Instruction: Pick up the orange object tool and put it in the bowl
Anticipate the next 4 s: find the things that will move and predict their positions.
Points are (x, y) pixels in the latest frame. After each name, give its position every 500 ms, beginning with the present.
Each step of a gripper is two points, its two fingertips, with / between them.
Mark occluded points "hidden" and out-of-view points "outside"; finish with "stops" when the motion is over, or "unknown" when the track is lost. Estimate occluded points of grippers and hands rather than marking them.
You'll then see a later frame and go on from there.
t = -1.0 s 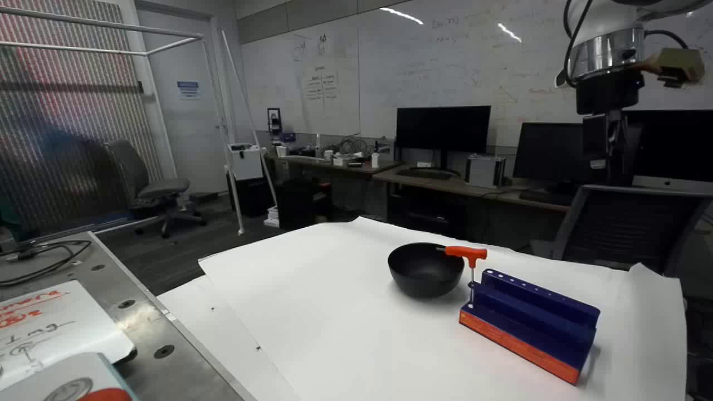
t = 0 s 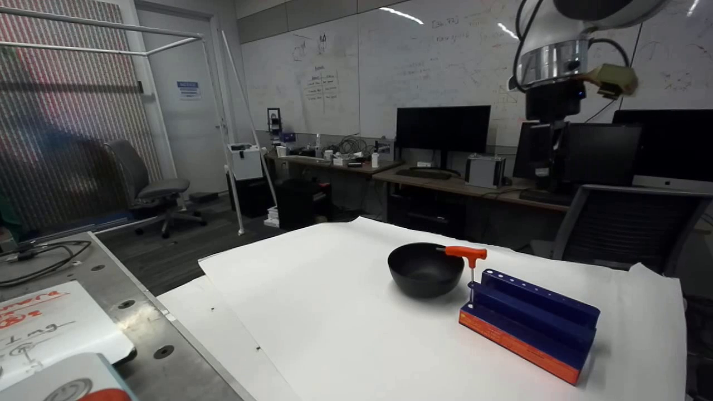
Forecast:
orange T-handle hex key: (469, 263) (469, 263) (469, 263) (469, 263) (471, 258) (452, 233) (429, 206) (427, 217) (431, 242)
gripper: (556, 183)/(544, 192) (503, 223)/(493, 237) (485, 240)/(474, 255) (478, 253)/(470, 265) (476, 258)/(473, 261) (476, 210)/(473, 213) (434, 184)/(430, 187) (432, 226)/(428, 229) (428, 238)/(424, 241)

